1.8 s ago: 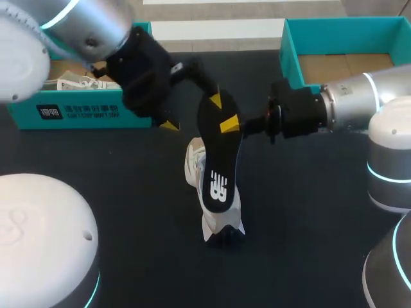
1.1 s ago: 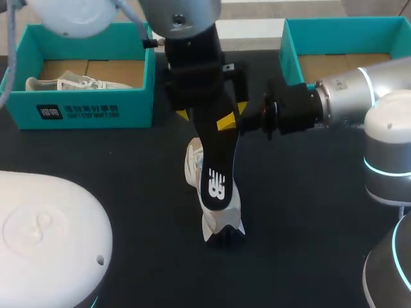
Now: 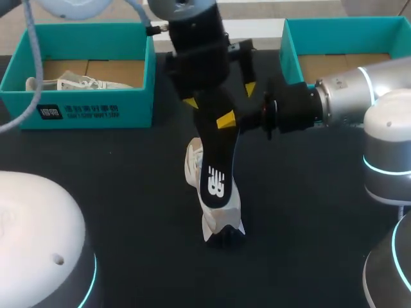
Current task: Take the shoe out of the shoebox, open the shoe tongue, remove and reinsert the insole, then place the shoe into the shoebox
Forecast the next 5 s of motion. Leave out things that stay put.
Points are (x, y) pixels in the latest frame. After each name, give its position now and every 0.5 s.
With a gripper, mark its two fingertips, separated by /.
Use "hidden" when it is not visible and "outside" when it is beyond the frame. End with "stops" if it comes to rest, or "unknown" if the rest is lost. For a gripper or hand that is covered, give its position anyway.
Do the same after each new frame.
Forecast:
black insole with white logo: (216, 146) (220, 142) (223, 140) (224, 141) (218, 142) (209, 143) (205, 144) (205, 144) (205, 146) (199, 149) (180, 146)
robot's left gripper: (245, 95)/(200, 107) (223, 91)/(183, 111) (193, 93)/(161, 115) (179, 94)/(162, 119) (175, 99)/(166, 124) (190, 105)/(187, 131) (200, 112)/(200, 123) (206, 114)/(206, 123) (208, 119)/(208, 121) (202, 120)/(202, 122) (188, 124)/(188, 127)
robot's right gripper: (217, 129)/(217, 130) (220, 126)/(220, 127) (223, 124)/(224, 125) (224, 125)/(225, 126) (222, 125)/(222, 127) (210, 126)/(210, 127) (206, 127)/(206, 128) (206, 127)/(206, 128) (206, 128)/(206, 129) (211, 124)/(213, 139) (234, 125)/(243, 138)

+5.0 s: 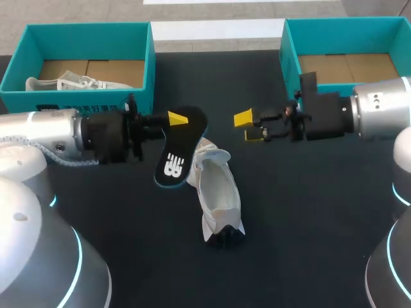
black insole with white logo: (180, 146) (179, 148) (179, 148) (179, 148) (172, 152) (157, 169) (178, 199) (185, 203) (190, 206) (193, 208) (196, 210)
robot's left gripper: (188, 124)/(188, 127) (185, 124)/(185, 126) (185, 124)/(185, 126) (185, 124)/(185, 126) (188, 132)/(189, 135) (182, 153)/(182, 156) (196, 186)/(196, 189) (202, 190)/(203, 193) (202, 190)/(203, 193) (200, 193)/(201, 196) (205, 197)/(205, 199)
robot's right gripper: (234, 125)/(243, 138) (237, 131)/(253, 135) (246, 144)/(258, 128) (256, 153)/(256, 121) (264, 160)/(255, 121) (260, 169)/(251, 130) (256, 189)/(248, 152) (257, 196)/(249, 159) (260, 200)/(253, 164) (247, 202)/(242, 167) (243, 203)/(237, 170)

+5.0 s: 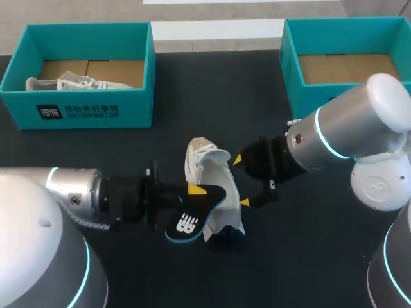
black insole with white logo: (196, 210) (205, 210) (211, 210) (216, 210) (220, 209) (222, 210) (222, 210) (221, 205) (218, 196) (220, 199) (220, 195)
robot's left gripper: (205, 197)/(205, 199) (212, 196)/(212, 199) (220, 198)/(220, 200) (221, 197)/(221, 199) (221, 193)/(221, 196) (226, 187)/(225, 199) (227, 182)/(226, 202) (222, 195)/(221, 206) (217, 200)/(217, 202) (222, 186)/(221, 202) (221, 202)/(221, 205)

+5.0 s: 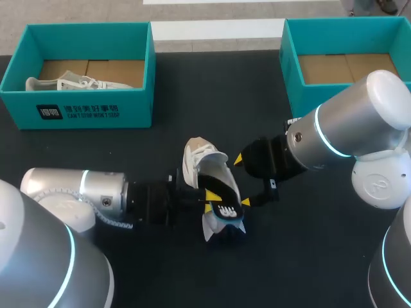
black insole with white logo: (220, 195) (220, 190) (219, 187) (217, 185) (216, 184) (215, 184) stops
robot's left gripper: (221, 202)/(221, 205) (217, 196)/(217, 198) (222, 189)/(222, 204) (219, 198)/(219, 199) (222, 190)/(221, 200) (222, 199)/(221, 201) (225, 189)/(223, 203) (224, 201)/(224, 203) (225, 192)/(223, 204) (218, 167)/(210, 204) (209, 151)/(189, 184)

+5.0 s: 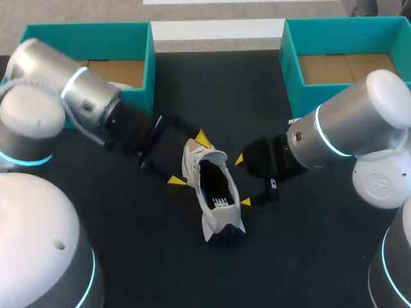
robot's left gripper: (209, 151)/(189, 184) (211, 147)/(180, 172) (212, 147)/(180, 169) (209, 158)/(185, 171) (220, 166)/(219, 166) (226, 178)/(226, 178) (221, 189)/(221, 189) (216, 190)/(215, 190) (217, 197)/(216, 197) (221, 198)/(221, 199) (222, 211)/(221, 211)
robot's right gripper: (244, 204)/(239, 170) (269, 193)/(263, 160) (302, 175)/(293, 143) (319, 161)/(309, 128) stops

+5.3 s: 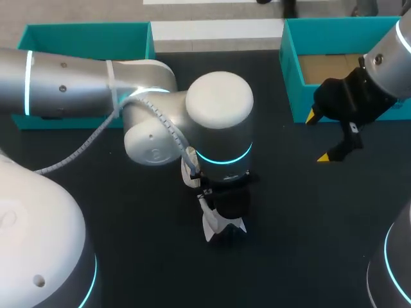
robot's left gripper: (228, 206)/(228, 206) (228, 216)/(227, 216) (225, 191)/(225, 192) (221, 179)/(205, 186) (232, 179)/(199, 190) (233, 172)/(200, 183) (227, 157)/(194, 169) (218, 152)/(195, 160) (217, 160)/(201, 164) (220, 169)/(205, 172) (222, 181)/(206, 186)

